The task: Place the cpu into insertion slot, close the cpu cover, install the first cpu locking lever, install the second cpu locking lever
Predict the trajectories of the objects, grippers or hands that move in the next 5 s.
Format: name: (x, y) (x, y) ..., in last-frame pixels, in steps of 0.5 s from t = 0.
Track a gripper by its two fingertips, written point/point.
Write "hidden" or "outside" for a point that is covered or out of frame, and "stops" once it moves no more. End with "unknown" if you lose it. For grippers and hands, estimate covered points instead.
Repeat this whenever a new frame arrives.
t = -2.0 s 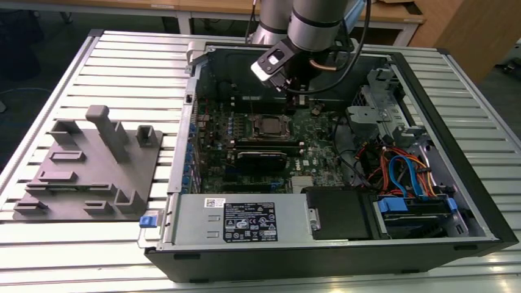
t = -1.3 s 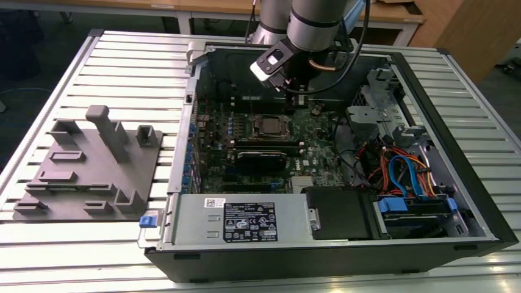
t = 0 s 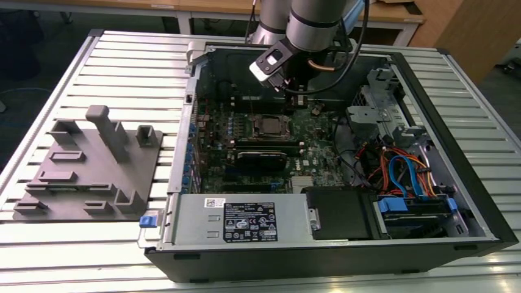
gripper: (286, 119)/(286, 119) (286, 119)/(286, 119) (285, 119)/(285, 119) (284, 119)/(284, 119) (282, 119)/(282, 119) (280, 120)/(280, 120) (280, 120)/(280, 120) (280, 120)/(280, 120) (280, 120)/(280, 120) (279, 120)/(279, 120) (274, 121)/(274, 121)

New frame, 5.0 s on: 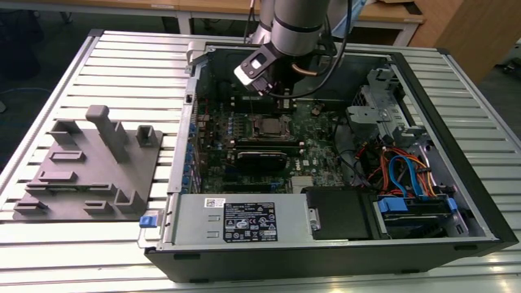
gripper: (274, 121)/(274, 121) (269, 122)/(269, 122) (266, 124)/(266, 124) (263, 126)/(263, 125) (261, 128)/(261, 128) stops

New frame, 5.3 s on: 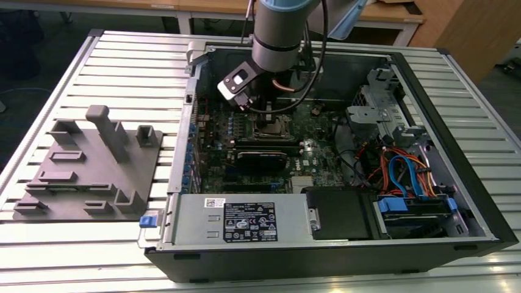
gripper: (260, 131)/(260, 130) (260, 132)/(260, 132) (260, 131)/(260, 131) (259, 129)/(259, 129) (260, 128)/(260, 128) (263, 128)/(263, 128) (268, 128)/(268, 128) stops

